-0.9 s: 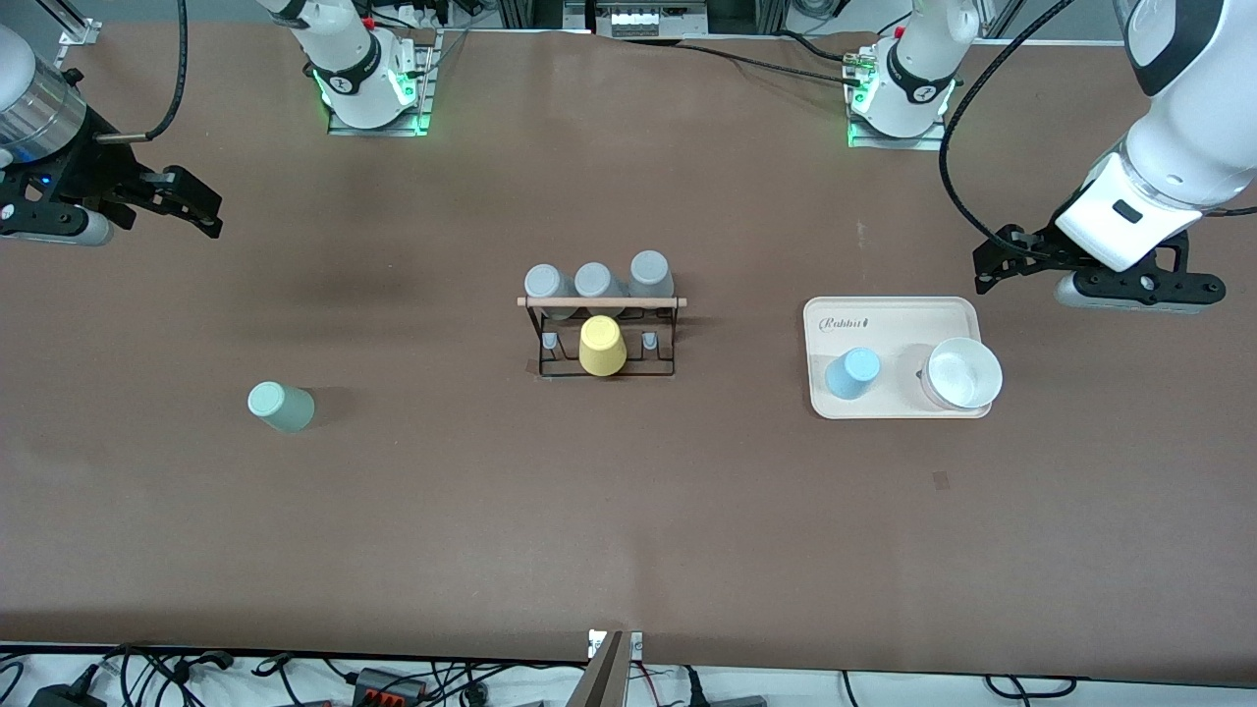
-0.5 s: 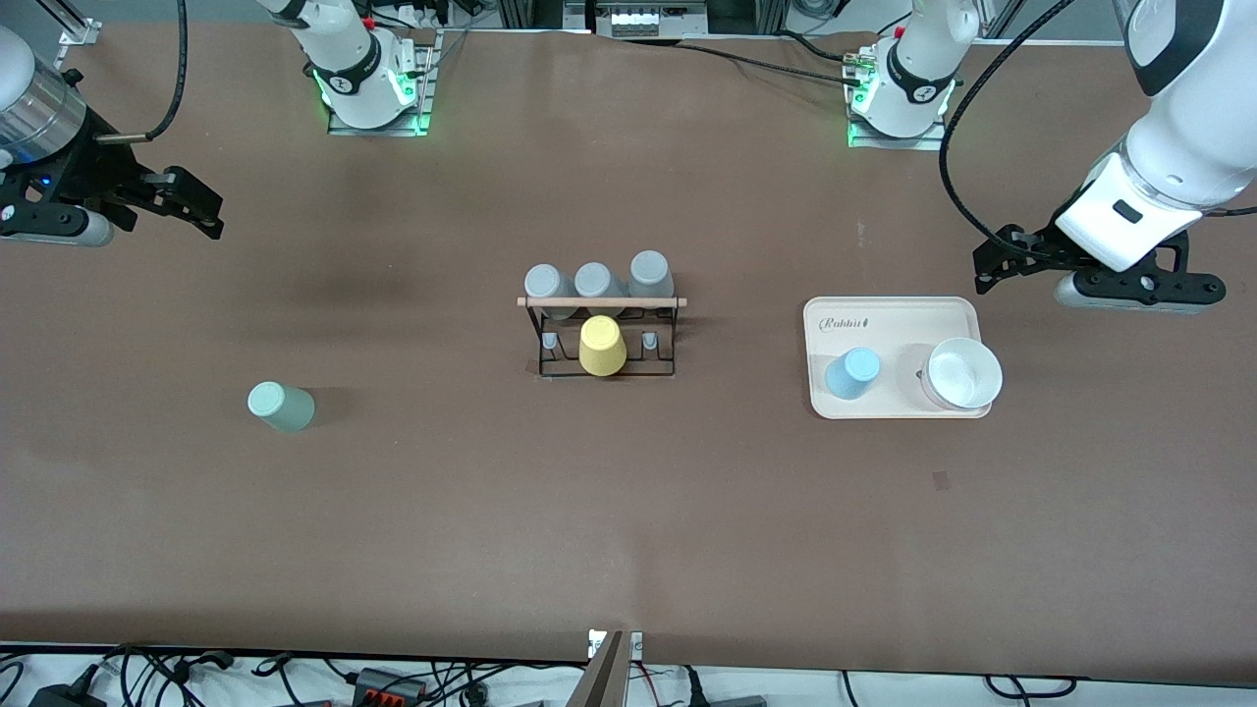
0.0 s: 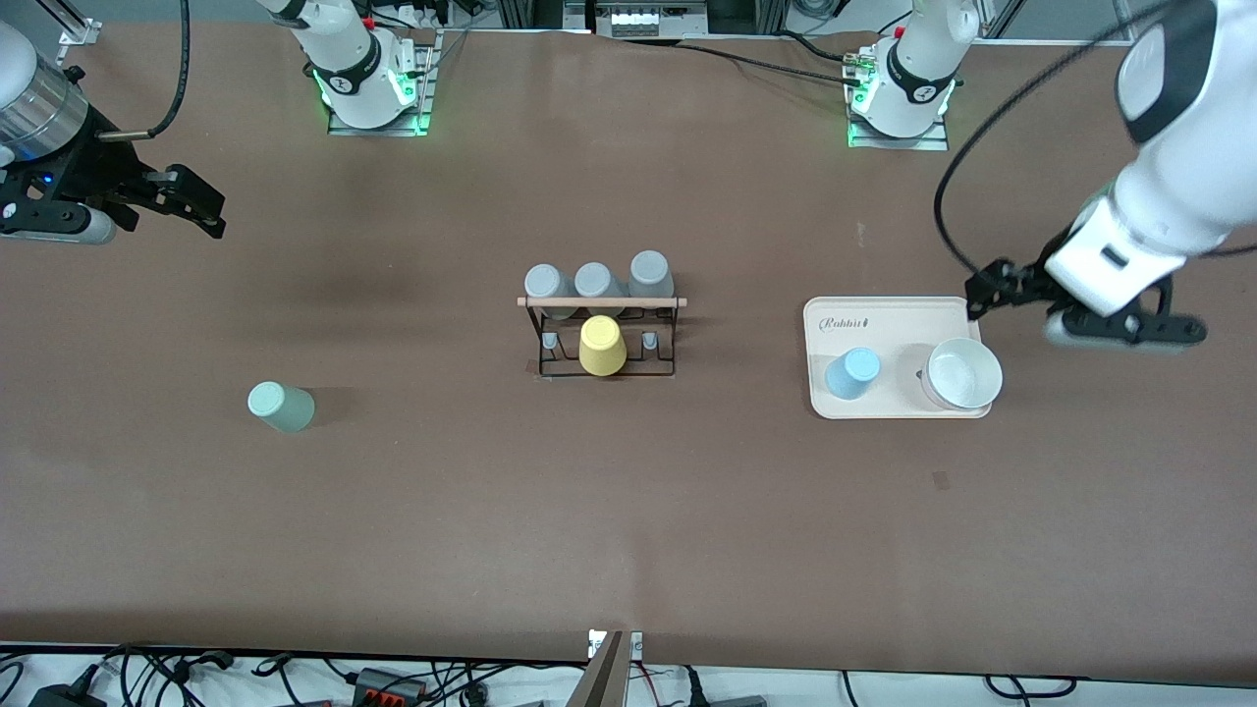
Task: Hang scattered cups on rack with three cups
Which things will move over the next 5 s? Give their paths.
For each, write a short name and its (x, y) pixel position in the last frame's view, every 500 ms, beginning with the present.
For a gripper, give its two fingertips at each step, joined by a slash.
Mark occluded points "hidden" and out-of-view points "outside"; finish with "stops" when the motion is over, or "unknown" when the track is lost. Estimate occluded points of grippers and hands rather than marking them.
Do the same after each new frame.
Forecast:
light blue cup: (852, 373) (852, 373) (852, 373) (852, 373) (852, 373) (852, 373) (826, 389) (743, 381) (667, 349) (655, 346) (652, 350)
robot's left gripper: (969, 318)/(1042, 323) (908, 398)/(969, 403) (855, 394)/(909, 399) (845, 383)/(896, 387) (827, 373)/(877, 377) (841, 377)/(875, 380) (826, 394)/(863, 398) (718, 386)/(757, 383) (661, 356)/(699, 351) (644, 345)/(681, 343) (642, 355)/(691, 353)
robot's right gripper: (137, 224)/(217, 231) (132, 224)/(212, 231) (131, 223)/(211, 230) (130, 223)/(211, 230) (131, 223)/(211, 231) (131, 223)/(211, 231) (136, 227)/(215, 234) (171, 325)/(238, 330) (210, 387)/(265, 387) (239, 395)/(291, 394) (261, 397)/(298, 395)

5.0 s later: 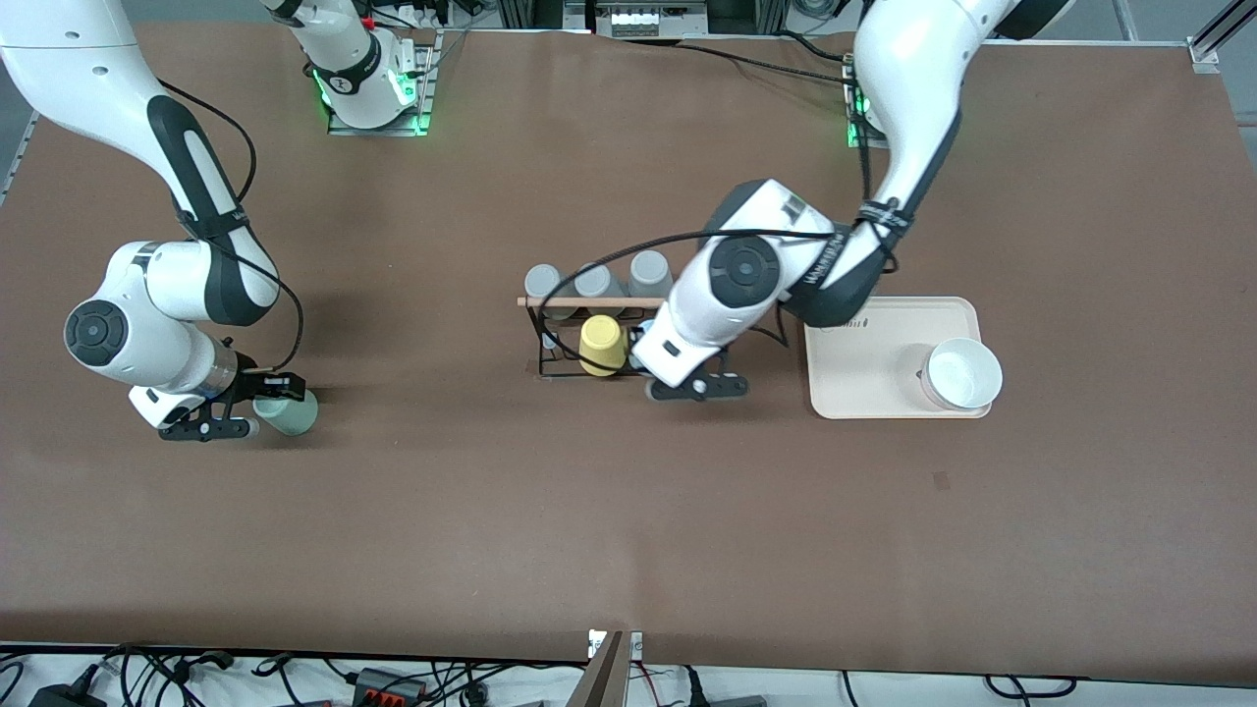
mint green cup: (285, 409) (310, 398) (373, 380) (481, 356) (544, 347) (554, 352) stops
robot's left gripper: (642, 355)/(690, 352) (804, 421)/(867, 404) (921, 345)/(993, 337) (922, 311)/(994, 311) (956, 294)/(1029, 299) (972, 277)/(1046, 280) stops
robot's right gripper: (261, 397)/(298, 395) (261, 401)/(299, 397) (348, 362)/(390, 363) (473, 319)/(515, 325) (526, 322)/(565, 328) (536, 330)/(574, 336) (524, 337)/(578, 344) (420, 341)/(488, 352) (201, 349)/(276, 364) (146, 276)/(223, 286) (138, 241)/(218, 249)

